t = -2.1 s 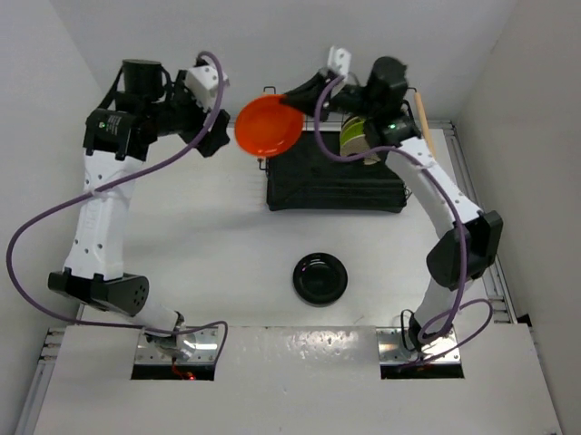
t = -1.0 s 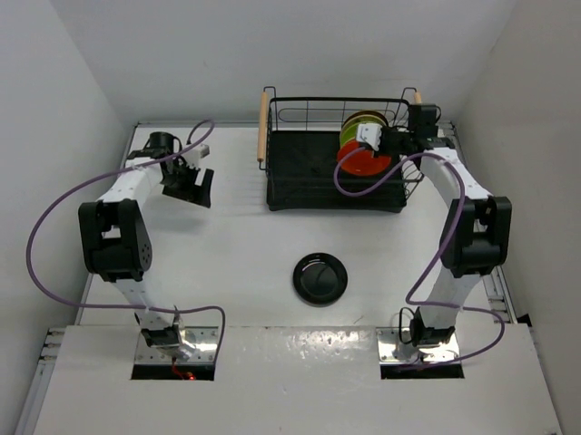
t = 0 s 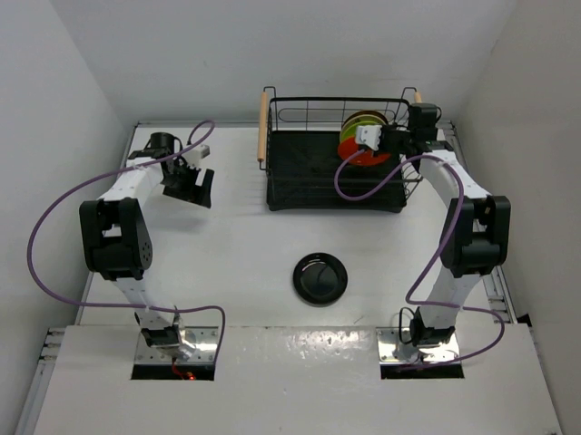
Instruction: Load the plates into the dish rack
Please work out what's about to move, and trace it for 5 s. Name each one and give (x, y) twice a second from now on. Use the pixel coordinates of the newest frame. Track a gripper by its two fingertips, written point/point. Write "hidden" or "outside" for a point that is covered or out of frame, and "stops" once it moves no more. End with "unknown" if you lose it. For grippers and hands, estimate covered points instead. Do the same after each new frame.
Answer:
black plate: (320, 278) (320, 278) (320, 278) (320, 278) (319, 278) (316, 279) (313, 278) (318, 239) (349, 95) (369, 129) (366, 161)
robot's left gripper: (187, 198)/(210, 205) (187, 198)/(210, 205) (187, 198)/(210, 205) (182, 193)/(206, 201) (186, 217)/(210, 227) (183, 215)/(208, 225) (182, 215)/(207, 225) (180, 215)/(205, 224) (177, 218)/(203, 227) (168, 225)/(194, 230) (169, 224)/(195, 229)
robot's right gripper: (365, 134)/(365, 134) (363, 141)/(363, 141) (364, 147)/(368, 132) (368, 124)/(387, 98) (328, 179)/(355, 161) (337, 277)/(358, 275) (337, 281)/(337, 281) (327, 224)/(327, 224) (378, 83)/(378, 83) (393, 114)/(393, 114) (377, 144)/(377, 144)

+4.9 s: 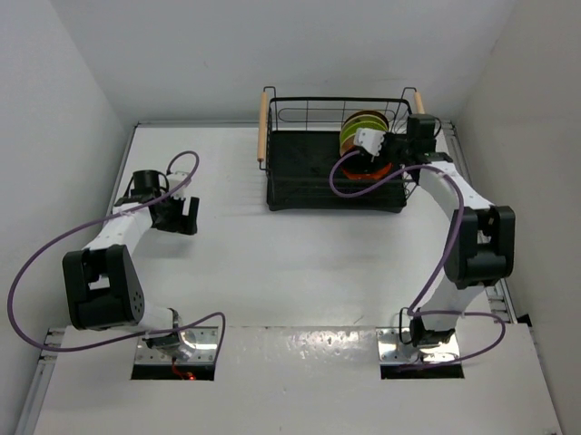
robot's right gripper: (379, 143)/(379, 143) (376, 143)/(376, 143) (383, 129)/(383, 129) (383, 148)/(383, 148) (383, 139)/(383, 139) (382, 142)/(382, 142) (382, 146)/(382, 146) (383, 145)/(383, 145) (380, 151)/(380, 151) (379, 157)/(387, 140) (394, 127)/(414, 109)

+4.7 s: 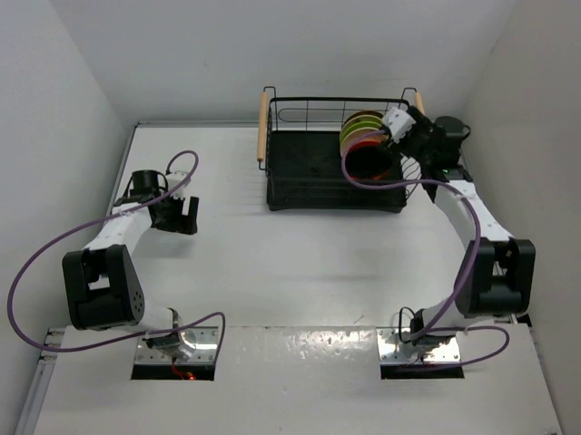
robot's right gripper: (387, 137)/(405, 117) (386, 133)/(396, 122) (378, 152)/(382, 146) (382, 145)/(382, 145) (380, 142)/(380, 142) (382, 145)/(382, 145) (379, 140)/(379, 140) (378, 149)/(378, 149) (377, 156)/(383, 146) (388, 128)/(419, 110) (472, 185)/(500, 208)

